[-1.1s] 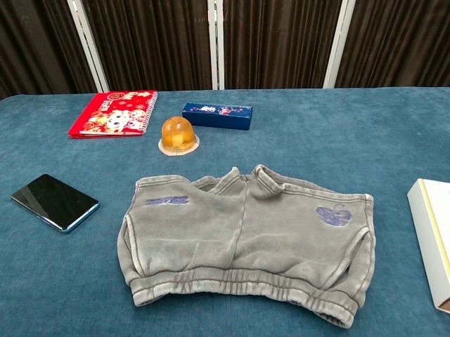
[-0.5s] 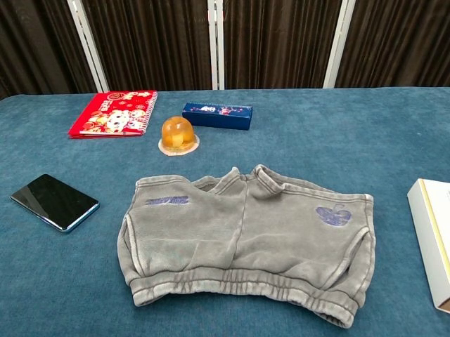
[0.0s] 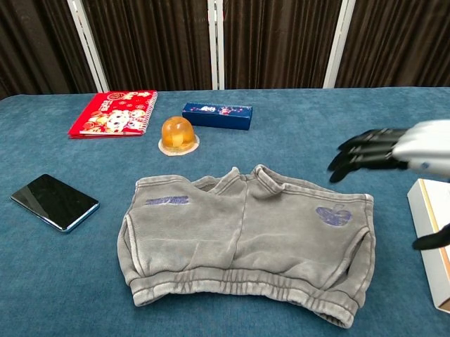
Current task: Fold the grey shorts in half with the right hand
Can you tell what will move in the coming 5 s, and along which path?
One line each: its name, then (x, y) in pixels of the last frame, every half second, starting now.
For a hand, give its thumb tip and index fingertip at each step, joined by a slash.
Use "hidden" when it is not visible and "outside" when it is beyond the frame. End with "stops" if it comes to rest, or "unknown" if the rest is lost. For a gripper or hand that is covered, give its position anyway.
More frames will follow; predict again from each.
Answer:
grey shorts: (247, 240) (247, 240) (247, 240) (239, 237) (239, 234) (309, 228) (289, 232) (271, 227) (259, 225) (249, 226) (246, 230)
five-fingered robot hand: (414, 245)/(332, 180) (390, 274)/(308, 230) (368, 272)/(297, 235) (343, 242)/(311, 237) (346, 226)/(323, 224) (420, 206)/(392, 206) (361, 205)/(339, 209) (288, 215)/(270, 222) (239, 219)/(221, 226) (208, 223)/(187, 231) (208, 238)/(164, 246)

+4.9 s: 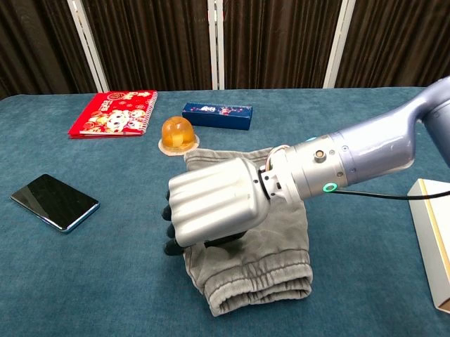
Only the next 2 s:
five-fingered robot hand: (201, 244)/(170, 252) (234, 213)/(139, 220) (312, 138)/(230, 85) (391, 108)/(333, 18) outside

